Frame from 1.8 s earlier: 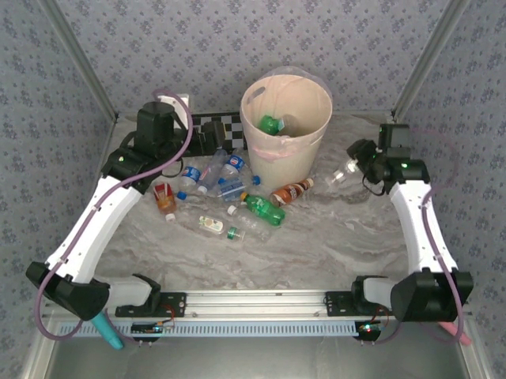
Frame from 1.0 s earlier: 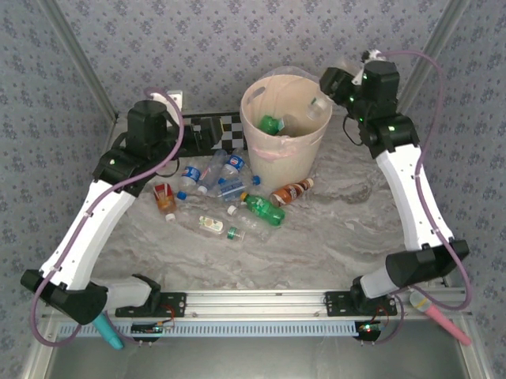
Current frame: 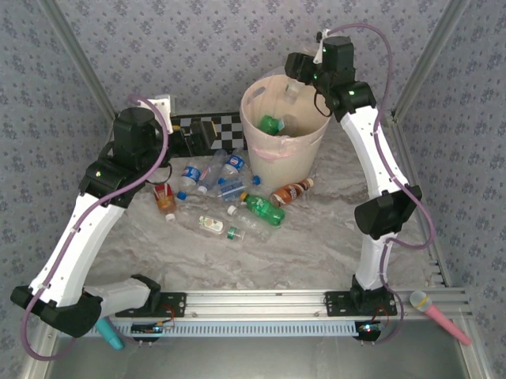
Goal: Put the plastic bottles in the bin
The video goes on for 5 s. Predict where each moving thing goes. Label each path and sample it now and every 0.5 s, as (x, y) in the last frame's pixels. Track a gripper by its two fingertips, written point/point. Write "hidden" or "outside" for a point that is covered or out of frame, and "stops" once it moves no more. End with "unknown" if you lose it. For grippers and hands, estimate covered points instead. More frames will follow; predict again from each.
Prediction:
clear plastic bottle: (299, 76) (296, 133) hidden hidden hidden hidden hidden hidden hidden hidden hidden
amber bottle with red label: (165, 201) (165, 201) (165, 201) (165, 201) (165, 201) (165, 202) (161, 194) (184, 143) (207, 92) (239, 79) (274, 75)
robot's left gripper: (179, 129)/(209, 126) (177, 131)/(208, 127) (153, 154)/(180, 140) (146, 190)/(167, 175) (154, 206)/(172, 193) (158, 210)/(174, 200) (155, 202)/(168, 194) (159, 150)/(172, 142) (197, 99)/(209, 90) (252, 75)/(262, 67) (271, 82)/(281, 73)
robot's right gripper: (292, 61)/(313, 66) (286, 62)/(315, 68) (290, 68)/(321, 73) (290, 82)/(322, 84) (289, 89)/(320, 92) (294, 93)/(327, 95) (293, 97)/(325, 99) (294, 96)/(326, 98) (299, 95)/(332, 97) (301, 94)/(334, 97) (309, 95)/(342, 98)

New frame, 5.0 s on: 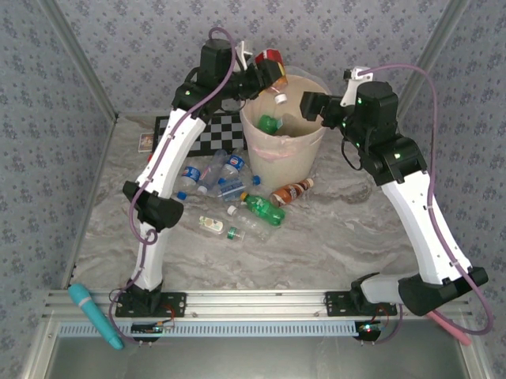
amber bottle with red label: (274, 75) (271, 105) (270, 130) (271, 133) hidden hidden hidden hidden hidden hidden hidden
clear bottle with white and green label: (218, 227) (218, 227) (218, 227) (218, 227) (218, 227) (218, 227) (218, 227) (218, 226) (223, 187) (244, 130) (272, 103)
robot's left gripper: (271, 82)/(281, 73) (267, 85)/(286, 69) (258, 92)/(280, 78) (204, 113)/(231, 102) (151, 148)/(177, 132) (120, 168)/(148, 149) (114, 174)/(142, 154) (112, 175)/(141, 156) (114, 174)/(143, 155) (121, 167)/(151, 152) (127, 168)/(157, 154)
robot's right gripper: (309, 95)/(342, 98) (309, 98)/(343, 102) (306, 100)/(339, 103) (284, 132)/(315, 129) (245, 185)/(272, 170) (213, 224)/(230, 200) (206, 236)/(219, 213) (208, 233)/(216, 219) (207, 189)/(218, 176) (246, 107)/(263, 98) (278, 76)/(296, 72)

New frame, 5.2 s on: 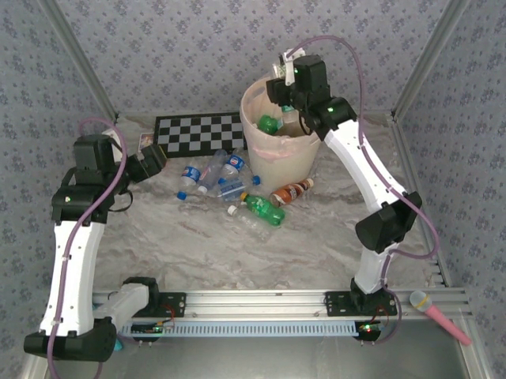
clear bottle with white and green label: (284, 92) (281, 112) hidden hidden (296, 128) (296, 128) (296, 128) (296, 128) hidden hidden hidden
clear bottle with white cap: (250, 223) (250, 223) (250, 223) (250, 223) (250, 223) (249, 223) (245, 220) (248, 187) (263, 140) (278, 120) (292, 100)
robot's left gripper: (126, 168)/(156, 155) (128, 168)/(157, 155) (138, 163)/(165, 149) (161, 160)/(187, 149) (152, 162)/(180, 152) (143, 173)/(173, 162) (144, 174)/(173, 165) (142, 173)/(173, 164) (152, 162)/(180, 152) (172, 141)/(199, 135) (165, 142)/(193, 136)
robot's right gripper: (274, 83)/(292, 79) (269, 84)/(301, 77) (275, 97)/(308, 89) (248, 156)/(276, 138) (237, 202)/(257, 186) (242, 226)/(256, 212) (239, 233)/(249, 221) (233, 194)/(246, 184) (261, 129)/(277, 122) (287, 103)/(304, 99) (296, 83)/(312, 81)

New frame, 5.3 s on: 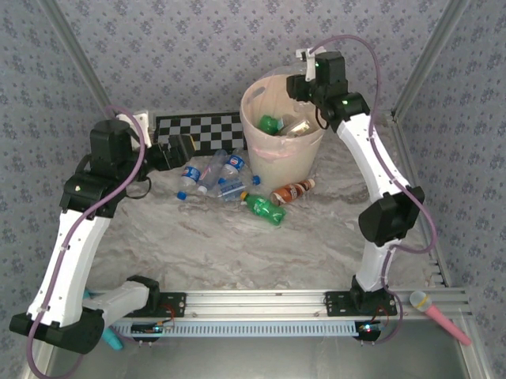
clear bottle with white cap: (300, 88) (300, 96) (289, 128) (289, 130) hidden (289, 130) (289, 130) (289, 130) (289, 130) (289, 130) hidden
green bottle with yellow cap: (264, 208) (264, 208) (264, 208) (264, 208) (264, 208) (264, 208) (264, 208) (264, 208) (260, 209) (258, 201) (266, 163)
robot's left gripper: (160, 147)/(189, 142) (156, 150)/(186, 144) (161, 150)/(190, 143) (164, 145)/(193, 139) (146, 148)/(176, 138) (132, 154)/(162, 142) (140, 159)/(170, 149) (141, 160)/(171, 150) (141, 161)/(171, 152) (144, 161)/(174, 152) (149, 153)/(177, 145)
robot's right gripper: (293, 81)/(309, 79) (288, 82)/(311, 79) (287, 78)/(317, 74) (274, 89)/(305, 80) (243, 130)/(272, 114) (231, 183)/(254, 160) (243, 208)/(261, 189) (252, 213)/(267, 199) (253, 218)/(264, 207) (248, 210)/(259, 199) (253, 169)/(268, 158)

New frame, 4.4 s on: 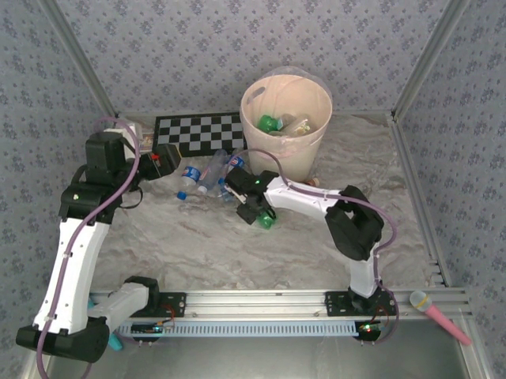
green bottle with yellow cap: (256, 209) (264, 170) (282, 125) (297, 85) (281, 73) (272, 75) (271, 86) (270, 100) (270, 113) stops
robot's left gripper: (143, 161)/(173, 152) (147, 156)/(176, 147) (159, 143)/(186, 137) (168, 137)/(195, 131) (164, 137)/(192, 131) (160, 139)/(188, 133) (159, 139)/(188, 133) (161, 139)/(189, 133) (172, 139)/(200, 134) (201, 144)/(227, 142) (215, 142)/(240, 142)
robot's right gripper: (250, 215)/(260, 203) (250, 181)/(264, 170) (275, 128)/(293, 120) (293, 80)/(311, 78) (271, 71)/(287, 69) (262, 77)/(278, 75) (253, 74)/(282, 69) (257, 77)/(286, 72) (278, 90)/(308, 89) (329, 123)/(355, 136) (330, 164)/(346, 183)

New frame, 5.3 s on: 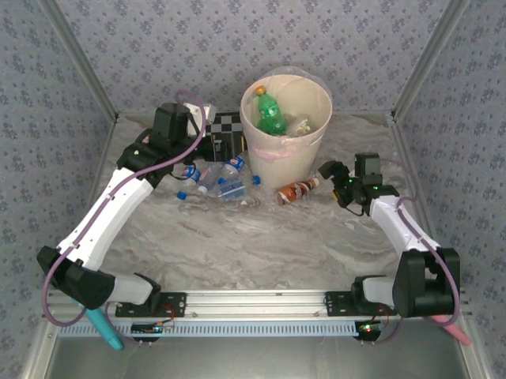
brown coffee bottle: (296, 191) (296, 192) (296, 192) (308, 189) (336, 170) (358, 126) (333, 91) (316, 89) (311, 100) (305, 113) (300, 125)
robot's left gripper: (214, 143)/(240, 143) (207, 142)/(234, 142) (202, 145)/(230, 145) (202, 144)/(230, 145) (203, 144)/(231, 144) (200, 139)/(228, 140) (188, 142)/(218, 143) (178, 145)/(209, 145) (177, 147)/(208, 147) (173, 153)/(203, 152) (168, 160)/(198, 154)
robot's right gripper: (321, 172)/(332, 192) (302, 181)/(308, 199) (293, 184)/(299, 201) (302, 185)/(306, 198) (340, 162)/(346, 175) (366, 115)/(381, 124) (328, 80)/(347, 82) (308, 88)/(327, 87) (298, 88)/(333, 84) (294, 87)/(329, 83) (286, 91)/(321, 85)

